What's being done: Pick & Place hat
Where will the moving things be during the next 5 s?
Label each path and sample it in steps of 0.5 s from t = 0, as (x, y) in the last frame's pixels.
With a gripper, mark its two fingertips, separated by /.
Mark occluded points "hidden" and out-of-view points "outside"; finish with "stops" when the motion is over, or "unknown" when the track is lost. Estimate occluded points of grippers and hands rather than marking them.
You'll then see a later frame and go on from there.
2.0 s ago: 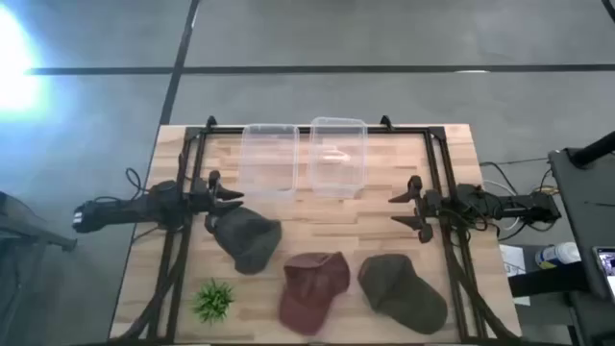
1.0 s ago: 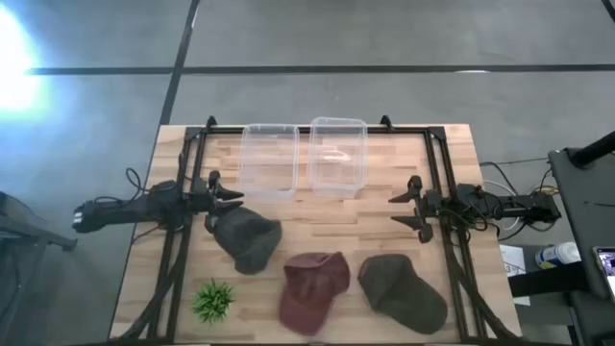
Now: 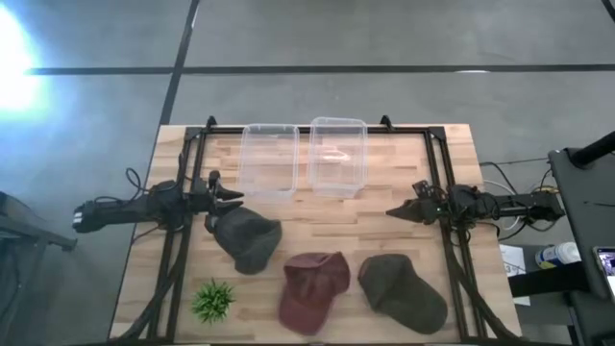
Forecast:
dark olive cap: (403, 293) (403, 293) (403, 293) (403, 293) (401, 293) (398, 294) (389, 276) (369, 213) (348, 151) (338, 135) (337, 140)
robot's right gripper: (389, 214)/(386, 213) (390, 212)/(386, 215) (389, 246)/(390, 242) (405, 262)/(401, 248) (393, 270)/(389, 256) (383, 274)/(382, 270) (385, 247)/(385, 246) (383, 145)/(383, 145) (361, 114)/(361, 114) (351, 138)/(352, 138) (352, 150)/(361, 144)

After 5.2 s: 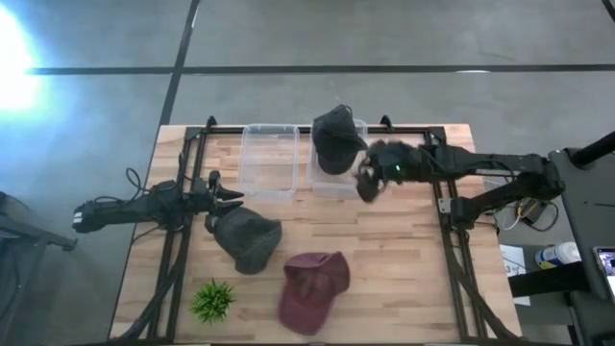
dark gray cap: (247, 238) (247, 238) (247, 238) (247, 238) (247, 238) (247, 238) (255, 242) (275, 251) (283, 253) stops
robot's left gripper: (243, 196)/(243, 202) (243, 196)/(243, 202) (243, 196)/(243, 202) (240, 192)/(238, 195) (242, 203)/(243, 202) (227, 209)/(230, 210) (227, 211)/(231, 214) (247, 228)/(251, 231) (271, 232)/(274, 235) (247, 235)/(250, 239) (255, 222)/(259, 225)
robot's right gripper: (353, 177)/(361, 168) (354, 254)/(363, 250) (344, 279)/(354, 275) (343, 279)/(353, 275) (347, 278)/(356, 273) (349, 276)/(358, 271) (350, 275)/(359, 269) (350, 275)/(358, 268) (342, 256)/(351, 251) (324, 245)/(332, 241) (313, 250)/(320, 247)

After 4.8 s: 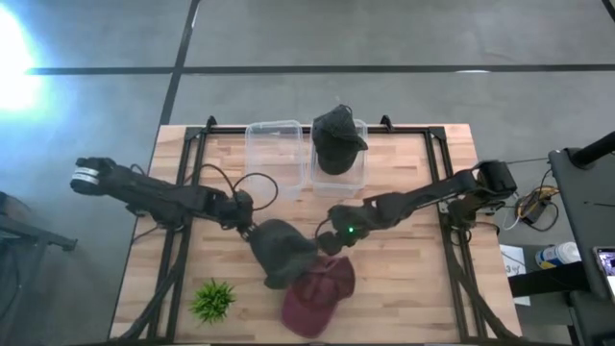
dark gray cap: (283, 253) (285, 254) (290, 257) (292, 256) (293, 255) (294, 254) (294, 253) (291, 248) (293, 237) (301, 178) (318, 187)
maroon cap: (317, 294) (317, 294) (320, 295) (321, 294) (322, 291) (323, 288) (323, 288) (324, 281) (329, 279) (337, 279) (339, 280)
robot's left gripper: (252, 221)/(256, 224) (261, 227)/(264, 229) (266, 232)/(269, 233) (266, 227)/(268, 227) (271, 229)/(272, 229) (270, 231)/(272, 232) (269, 232)/(271, 233) (282, 235)/(283, 237) (282, 228)/(282, 228) (271, 168)/(271, 168) (309, 165)/(309, 165)
robot's right gripper: (323, 250)/(331, 246) (305, 260)/(312, 257) (310, 266)/(317, 263) (312, 266)/(319, 262) (311, 264)/(319, 261) (312, 259)/(319, 256) (313, 260)/(321, 257) (309, 250)/(316, 247) (331, 242)/(338, 236) (357, 211)/(365, 205) (362, 199)/(367, 193)

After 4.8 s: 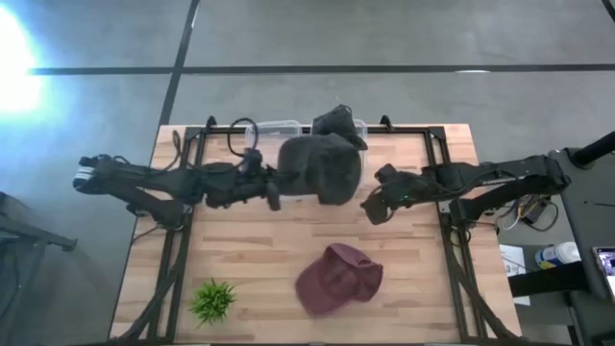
dark gray cap: (321, 168) (314, 215) (340, 232) (347, 227) (348, 228) (350, 228) (354, 228) (353, 228) (349, 228) stops
robot's left gripper: (297, 166)/(297, 166) (305, 213)/(305, 213) (325, 225)/(325, 225) (331, 219)/(331, 221) (326, 214)/(326, 224) (329, 218)/(329, 227) (335, 227)/(337, 235) (350, 241)/(352, 249) (338, 249)/(341, 257) stops
robot's right gripper: (361, 205)/(369, 199) (374, 194)/(376, 183) (356, 211)/(354, 197) (349, 226)/(346, 213) (348, 216)/(348, 216) (364, 209)/(364, 198) (381, 207)/(387, 198) (379, 211)/(386, 205) (367, 213)/(373, 207) (355, 225)/(358, 219) (358, 240)/(360, 234)

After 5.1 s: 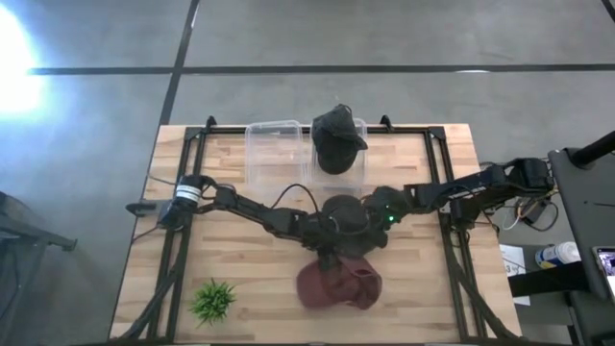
dark gray cap: (347, 227) (348, 225) (350, 234) (350, 234) (349, 234) (346, 234) (343, 235) (341, 236) (337, 235) (332, 223) (331, 195)
maroon cap: (339, 281) (340, 280) (342, 291) (342, 291) (342, 291) (341, 292) stops
robot's left gripper: (337, 243)/(339, 251) (341, 243)/(344, 250) (337, 249)/(340, 258) (327, 228)/(330, 236) (320, 233)/(324, 240) (334, 236)/(337, 242) (329, 241)/(332, 247) (331, 249)/(334, 254) (332, 250)/(334, 256) (332, 227)/(334, 233) (301, 147)/(307, 153)
robot's right gripper: (359, 239)/(361, 231) (360, 236)/(363, 228) (363, 239)/(363, 239) (374, 230)/(374, 230) (373, 250)/(376, 240) (364, 253)/(365, 242) (371, 251)/(373, 240) (361, 252)/(365, 242) (359, 239)/(359, 239) (360, 228)/(360, 228) (353, 158)/(353, 158)

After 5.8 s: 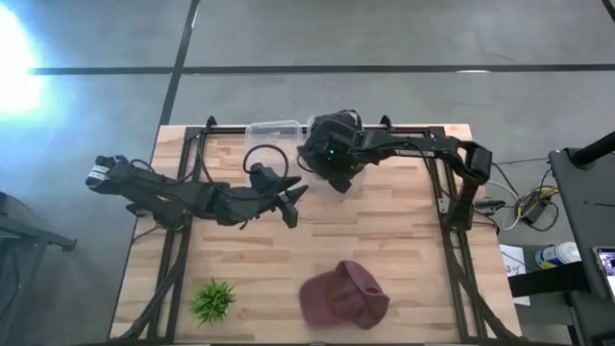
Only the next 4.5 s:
maroon cap: (344, 296) (344, 296) (344, 296) (344, 296) (344, 296) (344, 296) (342, 287) (330, 242) (312, 192) (295, 160)
robot's left gripper: (300, 175)/(306, 182) (293, 196)/(299, 203) (304, 217)/(308, 224) (321, 264)/(323, 272) (314, 281)/(315, 289) (311, 276)/(313, 285) (321, 279)/(322, 287) (317, 275)/(317, 275) (259, 163)/(259, 163) (262, 139)/(262, 139)
robot's right gripper: (345, 170)/(346, 170) (349, 164)/(349, 163) (366, 171)/(371, 163) (375, 244)/(377, 235) (352, 260)/(350, 248) (342, 266)/(339, 255) (354, 260)/(352, 248) (369, 244)/(369, 233) (371, 214)/(374, 203) (385, 211)/(389, 201)

